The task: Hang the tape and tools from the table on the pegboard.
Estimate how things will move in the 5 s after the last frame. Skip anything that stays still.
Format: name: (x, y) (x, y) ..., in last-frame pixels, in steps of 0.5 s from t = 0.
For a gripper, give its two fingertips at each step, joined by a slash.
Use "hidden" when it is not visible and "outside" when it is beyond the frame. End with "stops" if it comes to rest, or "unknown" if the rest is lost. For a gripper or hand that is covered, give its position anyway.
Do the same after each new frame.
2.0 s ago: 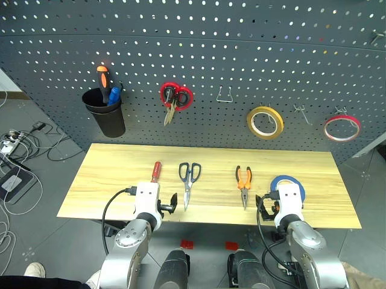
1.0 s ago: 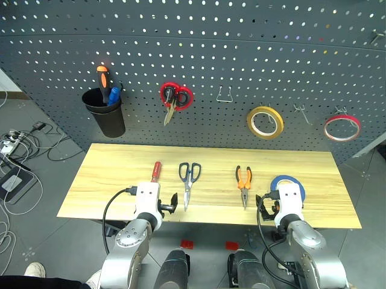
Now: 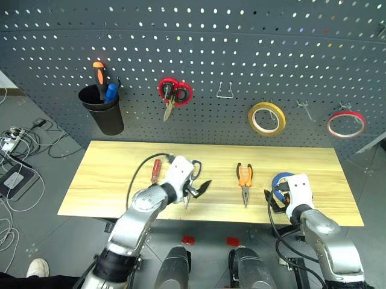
blue tape roll: (289, 187) (286, 175) (287, 169) (291, 172) (303, 164) (313, 123) (301, 113) (294, 112) (297, 109) (300, 106) (305, 104)
orange-handled pliers: (245, 182) (242, 172) (241, 166) (242, 166) (241, 172) (240, 181) (240, 183) (240, 182) (240, 177) (241, 173) (241, 170)
blue-handled scissors: (189, 180) (182, 171) (180, 166) (181, 166) (183, 172) (184, 181) (184, 183) (184, 182) (184, 177) (183, 173) (182, 170)
red-handled screwdriver: (153, 181) (144, 175) (142, 170) (142, 170) (145, 176) (148, 183) (149, 186) (148, 185) (147, 181) (145, 177) (144, 174)
left gripper: (183, 167)/(212, 180) (241, 163)/(250, 187) (244, 164)/(253, 190) (245, 160)/(254, 186) (241, 149)/(252, 176) (244, 134)/(259, 161) (249, 130)/(265, 157) (241, 138)/(257, 163) (223, 158)/(239, 181) (204, 178)/(221, 199) (198, 180)/(216, 199)
right gripper: (264, 190)/(299, 190) (264, 184)/(294, 182) (265, 172)/(289, 172) (277, 177)/(288, 176) (286, 169)/(292, 169) (287, 131)/(296, 128) (277, 126)/(297, 124) (265, 138)/(300, 135) (252, 155)/(285, 153) (239, 171)/(271, 170) (235, 170)/(259, 170)

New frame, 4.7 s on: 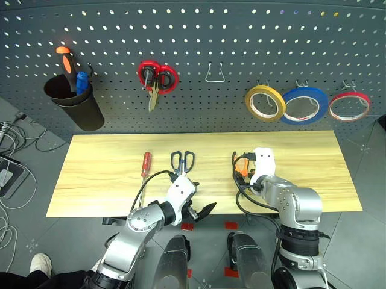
blue tape roll: (304, 105) (306, 102) (308, 99) (309, 100) (309, 106) (305, 116) (301, 126) stops
orange-handled pliers: (241, 172) (241, 169) (242, 167) (243, 161) (238, 144) (231, 105) (225, 66) (224, 67) (225, 82) (227, 90) (227, 89)
blue-handled scissors: (182, 172) (182, 169) (181, 167) (181, 167) (183, 171) (186, 177) (188, 183) stops
red-handled screwdriver: (145, 176) (144, 174) (143, 171) (142, 172) (145, 174) (149, 179) (152, 184) (153, 185) (153, 185) hidden hidden
left gripper: (200, 183)/(217, 203) (197, 178)/(215, 197) (195, 174)/(213, 191) (198, 171)/(216, 189) (196, 164)/(217, 182) (193, 139)/(218, 154) (191, 113)/(219, 125) (189, 109)/(219, 120) (188, 110)/(218, 121) (188, 112)/(217, 123) (176, 137)/(207, 145)
right gripper: (234, 172)/(264, 172) (236, 169)/(256, 169) (237, 166)/(248, 166) (238, 162)/(247, 159) (231, 148)/(244, 142) (223, 110)/(240, 104) (215, 73)/(237, 65) (213, 74)/(234, 68) (214, 86)/(236, 81) (214, 85)/(242, 78) (215, 121)/(241, 109)

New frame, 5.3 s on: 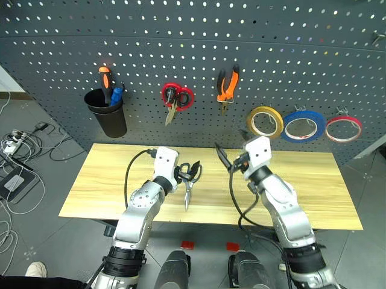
blue tape roll: (303, 126) (314, 114) (320, 102) (319, 98) (320, 98) (321, 105) (313, 112) (307, 120) (303, 124) stops
orange-handled pliers: (227, 88) (228, 70) (229, 52) (228, 46) (228, 46) (233, 54) (230, 67) (229, 78) (228, 85) stops
blue-handled scissors: (189, 183) (188, 173) (185, 165) (185, 163) (186, 161) (190, 134) (183, 125) (176, 115) (174, 115) (176, 118) (177, 107)
red-handled screwdriver: hidden (151, 175) (147, 167) (145, 166) (145, 166) (148, 167) hidden hidden hidden hidden hidden
left gripper: (166, 155)/(200, 161) (158, 173)/(188, 177) (166, 173)/(193, 178) (179, 173)/(185, 175) (179, 172)/(183, 173) (181, 149)/(185, 151) (174, 142)/(179, 144) (168, 134)/(173, 136) (167, 135)/(172, 137) (165, 139)/(175, 143) (149, 139)/(177, 148)
right gripper: (215, 143)/(239, 129) (210, 184)/(227, 160) (212, 204)/(224, 176) (210, 199)/(224, 173) (209, 192)/(224, 167) (209, 168)/(227, 148) (216, 160)/(237, 142) (223, 153)/(245, 136) (226, 148)/(250, 132) (224, 148)/(248, 132) (224, 153)/(246, 137)

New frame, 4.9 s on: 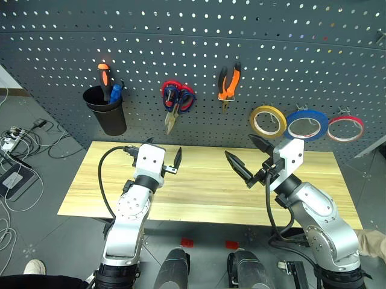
blue tape roll: (306, 125) (304, 124) (309, 113) (319, 103) (321, 100) (326, 100) (328, 105) (320, 118) (319, 119) stops
orange-handled pliers: (228, 86) (228, 84) (229, 68) (231, 51) (232, 46) (232, 46) (238, 52) (241, 70) (241, 72) stops
blue-handled scissors: (177, 107) (177, 104) (173, 91) (167, 79) (165, 73) (163, 73) (171, 77) (183, 91) stops
red-handled screwdriver: hidden (153, 181) (151, 173) (147, 168) (148, 166) (147, 166) (142, 143) (115, 84) (101, 61) (88, 38) (86, 30)
left gripper: (153, 137)/(180, 147) (136, 147)/(166, 154) (134, 160)/(164, 164) (135, 158)/(163, 160) (148, 158)/(153, 160) (147, 158)/(152, 159) (141, 137)/(147, 138) (112, 82)/(119, 83) (98, 60)/(106, 61) (84, 38)/(93, 38) (82, 31)/(91, 31)
right gripper: (225, 151)/(248, 135) (219, 164)/(238, 144) (209, 175)/(225, 153) (202, 176)/(219, 155) (201, 176)/(218, 155) (203, 173)/(220, 153) (209, 164)/(226, 146) (207, 129)/(229, 114) (205, 115)/(229, 102) (203, 101)/(229, 89) (203, 97)/(229, 86)

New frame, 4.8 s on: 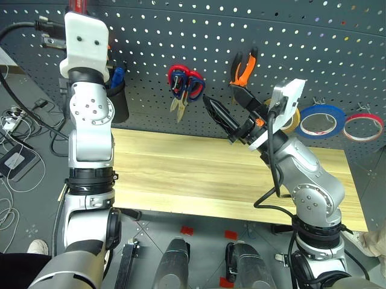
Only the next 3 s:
blue tape roll: (320, 122) (317, 120) (314, 119) (313, 119) (312, 121) (308, 124) (305, 125)
orange-handled pliers: (242, 74) (238, 74) (236, 74) (236, 74) (235, 77) (232, 83) (231, 85)
blue-handled scissors: (186, 93) (181, 93) (179, 93) (179, 93) (179, 97) (179, 102) (179, 104)
red-handled screwdriver: (81, 27) (93, 36) (100, 41) hidden hidden (112, 94) (113, 97)
left gripper: (78, 27)/(87, 27) (89, 37)/(97, 37) (89, 41)/(107, 43) (73, 36)/(116, 40) (102, 70)/(147, 74) (147, 142)/(182, 144) (141, 169)/(176, 170)
right gripper: (203, 95)/(229, 84) (203, 99)/(229, 88) (206, 102)/(231, 91) (210, 105)/(236, 93) (230, 124)/(256, 112) (247, 150)/(276, 143) (256, 166)/(289, 164)

